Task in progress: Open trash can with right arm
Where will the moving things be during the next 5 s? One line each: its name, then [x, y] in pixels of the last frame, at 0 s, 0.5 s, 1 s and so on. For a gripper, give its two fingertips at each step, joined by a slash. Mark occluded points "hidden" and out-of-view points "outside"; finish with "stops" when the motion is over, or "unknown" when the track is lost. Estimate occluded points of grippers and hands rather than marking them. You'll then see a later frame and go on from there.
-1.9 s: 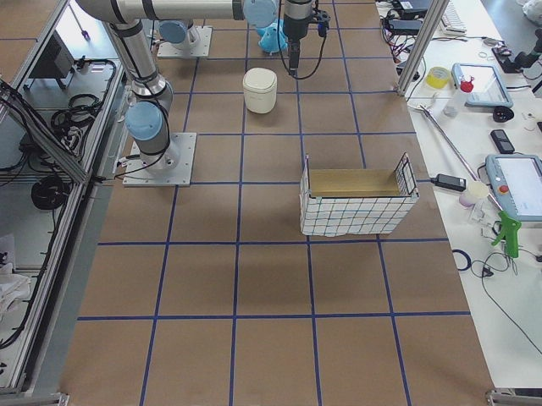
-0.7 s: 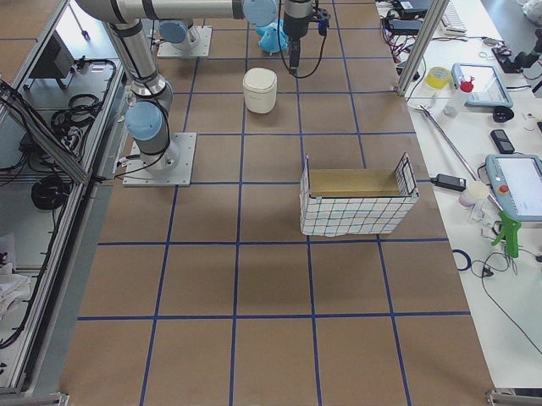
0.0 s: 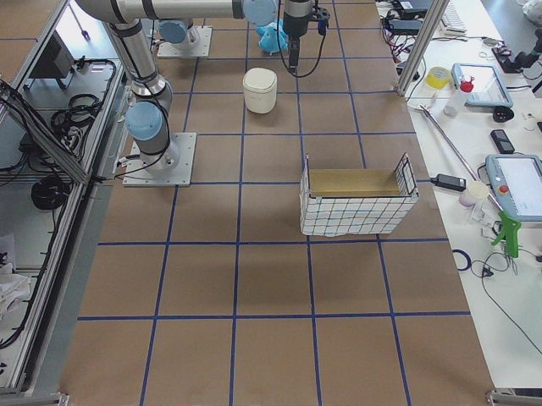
black robot gripper: [292, 71]/[294, 71] [287, 64]/[289, 64] [282, 57]/[283, 57] [276, 54]/[277, 54] [268, 61]/[270, 61] [261, 67]/[263, 67] [257, 75]/[259, 75] [258, 80]/[259, 80] [258, 81]/[260, 81] [261, 77]/[262, 77] [266, 68]/[267, 68]

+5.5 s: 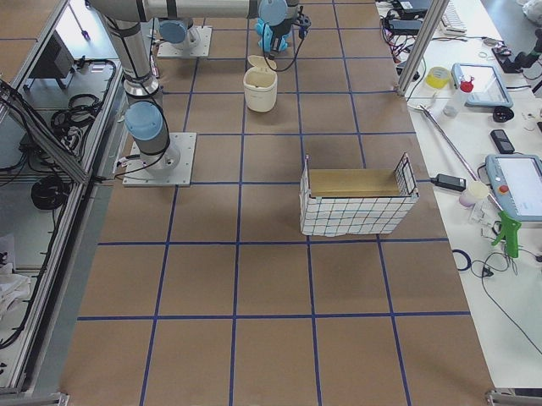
black robot gripper: [270, 59]/[272, 59] [283, 64]/[285, 64] [297, 69]/[298, 69] [307, 73]/[308, 73] [307, 75]/[309, 75] [304, 76]/[306, 76] [302, 76]/[304, 76] [299, 76]/[301, 76] [297, 76]/[298, 76] stops

